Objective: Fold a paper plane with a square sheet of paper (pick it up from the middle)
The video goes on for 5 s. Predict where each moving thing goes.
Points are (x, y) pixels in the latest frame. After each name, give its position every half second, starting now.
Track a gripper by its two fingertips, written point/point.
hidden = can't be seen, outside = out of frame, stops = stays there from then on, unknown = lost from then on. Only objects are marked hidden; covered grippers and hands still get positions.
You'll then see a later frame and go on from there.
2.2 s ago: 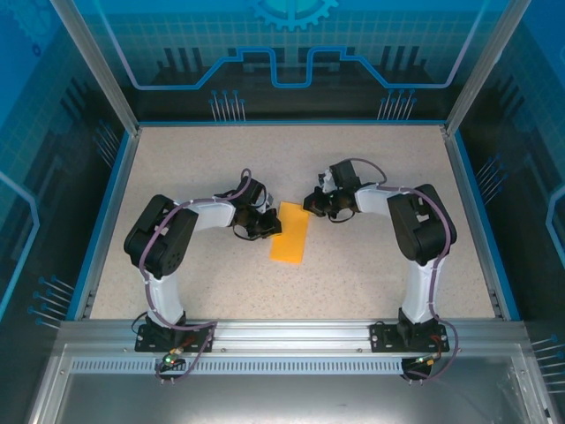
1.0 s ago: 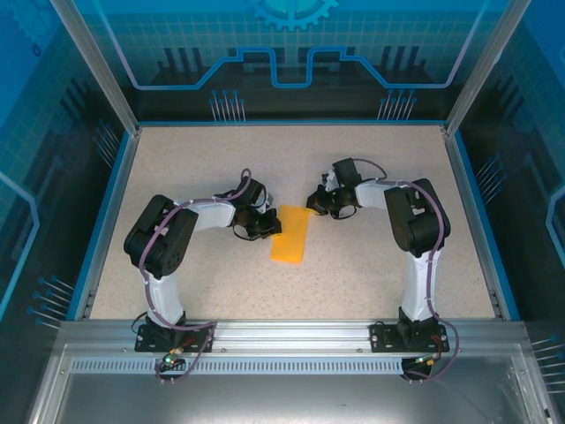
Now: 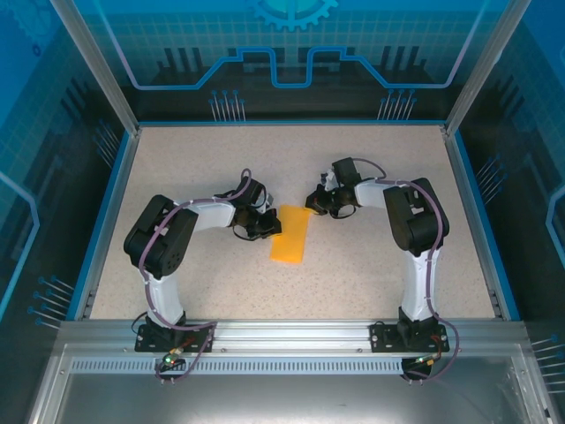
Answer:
robot's right gripper: (305, 208)/(305, 208) (301, 208)/(301, 208) (302, 231)/(302, 231) (298, 239)/(298, 239) (299, 247)/(299, 247) (294, 260)/(294, 260) (296, 260)/(296, 260) (302, 228)/(302, 228) (303, 212)/(303, 212) stops

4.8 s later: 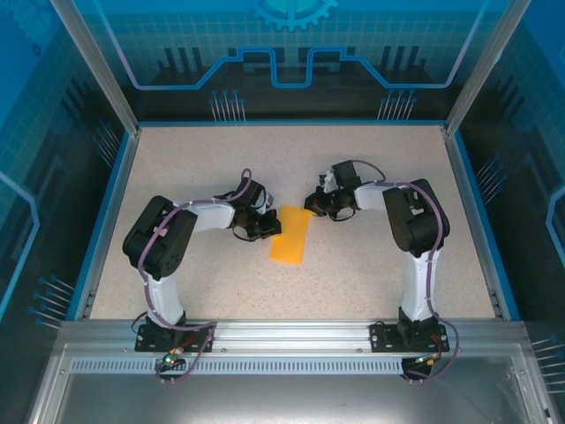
robot's left gripper: (279, 234)/(279, 234) (279, 234)/(279, 234) (279, 234)/(279, 234) (272, 241)/(276, 239) (258, 229)/(269, 224) (261, 235)/(272, 228) (262, 235)/(273, 229) stops
robot's right gripper: (304, 209)/(304, 209) (304, 209)/(304, 209) (307, 208)/(307, 208) (309, 204)/(311, 205) (297, 246)/(304, 248) (294, 243)/(301, 245) (295, 244)/(302, 246) (293, 240)/(300, 243) stops

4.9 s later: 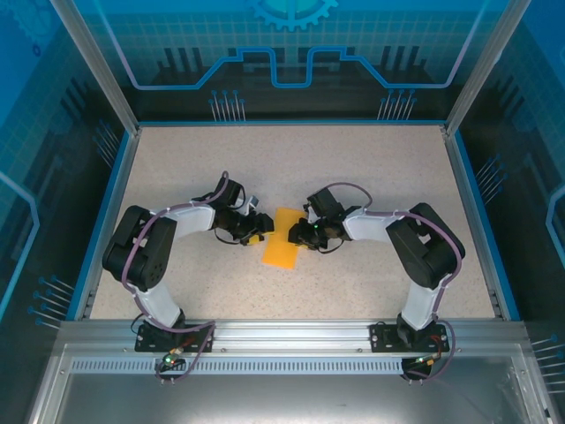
robot's left gripper: (263, 239)/(274, 233) (265, 240)/(276, 234) (265, 239)/(277, 233) (267, 243)/(279, 236) (263, 244)/(276, 238) (264, 245)/(277, 239) (266, 247)/(278, 241) (271, 244)/(281, 239) (273, 242)/(280, 238) stops
robot's right gripper: (290, 241)/(296, 243) (292, 239)/(298, 242) (293, 243)/(299, 246) (294, 243)/(300, 245) (294, 243)/(300, 245) (294, 243)/(300, 245) (294, 243)/(300, 245) (293, 243)/(299, 245) (288, 239)/(300, 238) (260, 262)/(276, 252) (269, 257)/(280, 250)

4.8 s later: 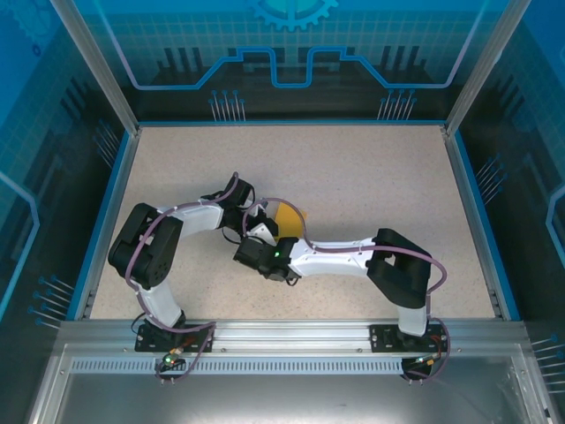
robot's left gripper: (274, 240)/(279, 238) (274, 240)/(279, 237) (275, 239)/(279, 236) (272, 240)/(279, 236) (273, 238)/(278, 235) (273, 238)/(278, 235) (273, 238)/(278, 235) (266, 232)/(276, 226) (258, 230)/(269, 224) (259, 237)/(269, 231) (261, 240)/(271, 234)
robot's right gripper: (267, 259)/(281, 250) (272, 256)/(279, 251) (277, 256)/(279, 255) (284, 254)/(284, 254) (267, 264)/(278, 256) (266, 261)/(277, 252) (275, 256)/(276, 255) (284, 251)/(284, 251) (287, 244)/(287, 244) (293, 245)/(293, 245) (296, 243)/(296, 243)

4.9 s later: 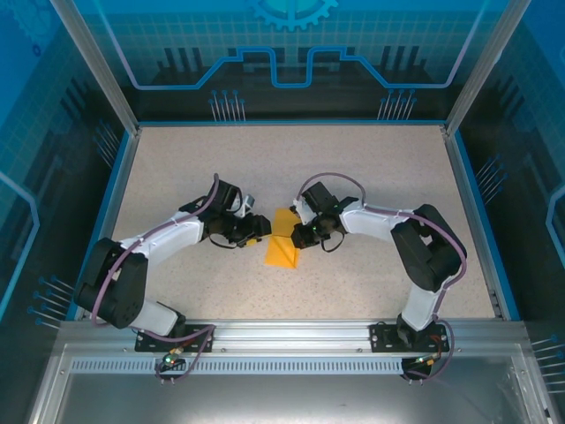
robot's left gripper: (261, 239)/(271, 234) (263, 244)/(273, 239) (266, 243)/(274, 239) (268, 241)/(275, 237) (270, 240)/(277, 236) stops

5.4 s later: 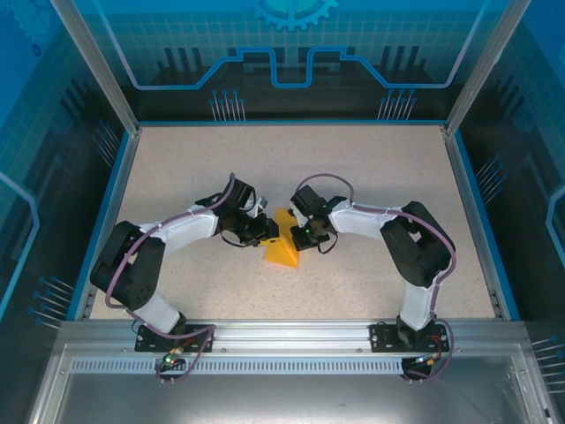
robot's left gripper: (274, 241)/(279, 238) (283, 235)/(284, 235) (287, 240)/(287, 240) (286, 247)/(286, 247) stops
robot's right gripper: (298, 245)/(299, 245) (298, 245)/(299, 245) (298, 245)/(299, 245) (298, 245)/(298, 245) (297, 244)/(301, 243) (283, 255)/(284, 255) (288, 258)/(288, 258) (290, 260)/(291, 260) (288, 262)/(289, 262) (293, 263)/(295, 263) (295, 264)/(296, 265)

